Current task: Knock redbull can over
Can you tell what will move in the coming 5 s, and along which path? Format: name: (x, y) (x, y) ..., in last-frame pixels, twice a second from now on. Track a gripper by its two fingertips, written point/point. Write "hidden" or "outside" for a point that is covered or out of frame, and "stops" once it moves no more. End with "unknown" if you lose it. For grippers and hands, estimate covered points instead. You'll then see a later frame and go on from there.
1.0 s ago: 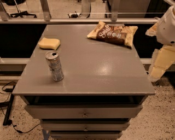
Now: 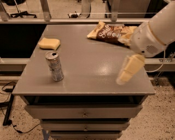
silver and blue Red Bull can: (55, 66) (55, 66) (55, 66) (55, 66) (55, 66) (55, 66) (59, 64) (65, 61) (71, 59) (89, 57) (105, 58)
robot gripper with yellow fingers: (119, 82)/(119, 40) (96, 80)/(96, 39) (74, 77)/(74, 38) (62, 78)/(62, 41) (55, 79)/(55, 43) (51, 78)/(52, 47) (53, 72)/(55, 48) (58, 65)/(62, 47) (63, 58)/(68, 46) (82, 57)/(87, 45) (97, 59)/(102, 46)

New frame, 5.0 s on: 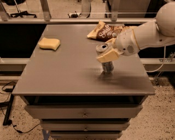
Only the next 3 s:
silver and blue Red Bull can: (105, 58) (111, 55) (112, 56) (108, 58) (104, 62) (97, 68) (96, 70)
robot gripper with yellow fingers: (97, 59)/(102, 46) (103, 58)/(106, 45) (104, 58)/(106, 46) (100, 62)/(102, 49) (94, 67)/(96, 52) (95, 75)/(96, 47) (96, 76)/(97, 44)

